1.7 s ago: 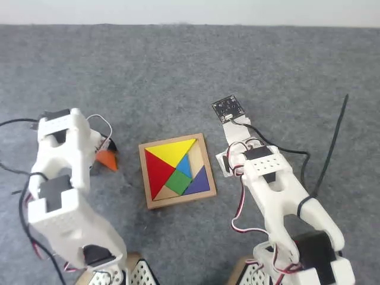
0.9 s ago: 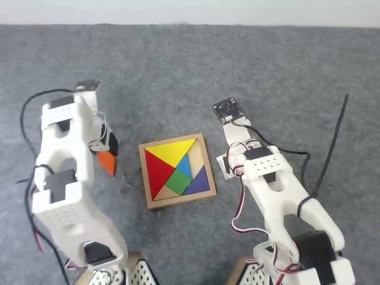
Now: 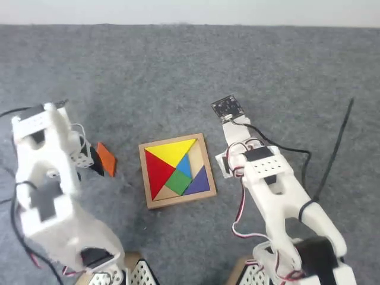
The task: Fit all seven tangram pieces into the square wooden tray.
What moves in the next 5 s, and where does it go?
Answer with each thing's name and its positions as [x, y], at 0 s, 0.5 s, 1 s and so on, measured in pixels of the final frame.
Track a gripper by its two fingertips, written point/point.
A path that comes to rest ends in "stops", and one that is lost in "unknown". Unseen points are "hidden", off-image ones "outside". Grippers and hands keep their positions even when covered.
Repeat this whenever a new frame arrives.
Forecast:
left gripper: [103, 176]/[81, 180] [110, 148]/[90, 163] [115, 150]/[95, 165] [116, 151]/[96, 164] [117, 154]/[97, 161] [118, 159]/[99, 168] [116, 159]/[96, 163] [107, 155]/[95, 153] [115, 154]/[93, 162] [117, 153]/[95, 163] [117, 151]/[96, 159]
right gripper: [244, 158]/[233, 163] [242, 160]/[231, 165] [239, 162]/[228, 167] stops

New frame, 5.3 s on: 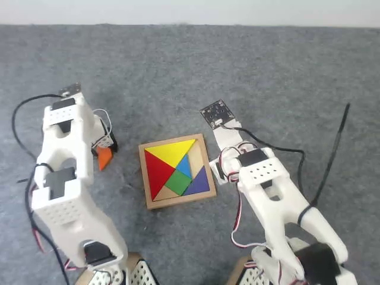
orange parallelogram tangram piece: [104, 154] [103, 153] [102, 152] [100, 151] [100, 150] [99, 150] [98, 149] [98, 149] [98, 149] hidden hidden
left gripper: [116, 151]/[96, 156] [114, 151]/[95, 155] [111, 150]/[93, 153] [109, 150]/[92, 152] [110, 149]/[92, 153] [105, 148]/[90, 150] [94, 145]/[81, 147] [48, 167]/[37, 174] [35, 198]/[26, 207] [37, 213]/[29, 223] [31, 222]/[25, 233]
right gripper: [238, 162]/[227, 167] [238, 162]/[227, 167] [238, 161]/[227, 167] [238, 161]/[227, 166] [238, 161]/[227, 166] [238, 161]/[227, 166] [238, 161]/[227, 166] [189, 153]/[179, 161] [133, 144]/[123, 155] [116, 143]/[104, 155] [112, 145]/[100, 158]

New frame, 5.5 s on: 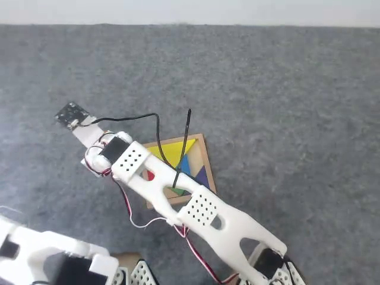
orange parallelogram tangram piece: hidden hidden hidden hidden hidden [100, 154] hidden hidden hidden [87, 175] [86, 176]
right gripper: [109, 147]/[96, 161] [108, 146]/[97, 161] [107, 146]/[97, 161] [107, 145]/[97, 162] [103, 143]/[94, 158] [112, 141]/[104, 156] [108, 143]/[102, 159] [101, 155]/[97, 171] [104, 163]/[100, 179] [104, 164]/[104, 181] [99, 160]/[97, 177]

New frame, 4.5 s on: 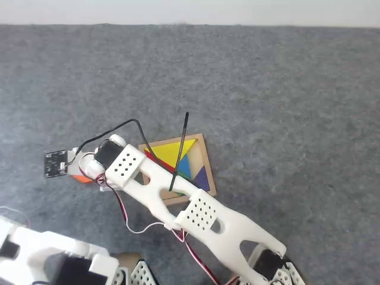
orange parallelogram tangram piece: [87, 175] [86, 176] hidden hidden [129, 192] [129, 192] [129, 192] [129, 192] hidden hidden hidden
left gripper: [25, 232]/[20, 242] [25, 232]/[20, 242] [25, 232]/[20, 242] [25, 232]/[20, 243] [25, 233]/[20, 244] [29, 223]/[23, 234] [32, 217]/[25, 227] stops
right gripper: [104, 164]/[104, 181] [99, 160]/[97, 177] [86, 173]/[84, 189] [99, 161]/[96, 177] [122, 135]/[119, 151] [132, 158]/[128, 174] [135, 177]/[128, 193] [130, 187]/[119, 201] [133, 189]/[123, 202] [132, 186]/[123, 199] [126, 181]/[117, 193]

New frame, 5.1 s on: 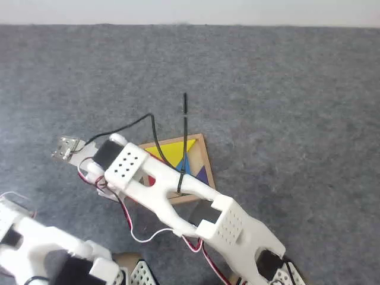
orange parallelogram tangram piece: hidden hidden [204, 140] [195, 153] [197, 153] [195, 158] stops
left gripper: [31, 219]/[24, 229] [31, 219]/[24, 229] [31, 219]/[24, 229] [31, 219]/[24, 229] [31, 219]/[24, 229] [31, 219]/[24, 229] [31, 219]/[24, 229] [40, 211]/[32, 221] [66, 201]/[57, 207] [94, 190]/[84, 193] [120, 180]/[109, 179]
right gripper: [123, 179]/[115, 192] [159, 126]/[147, 134] [209, 137]/[194, 138] [201, 150]/[185, 150] [203, 149]/[188, 152] [203, 152]/[189, 158] [213, 140]/[200, 146] [276, 117]/[262, 120] [282, 137]/[269, 139] [279, 163]/[267, 166] [275, 188]/[265, 192]

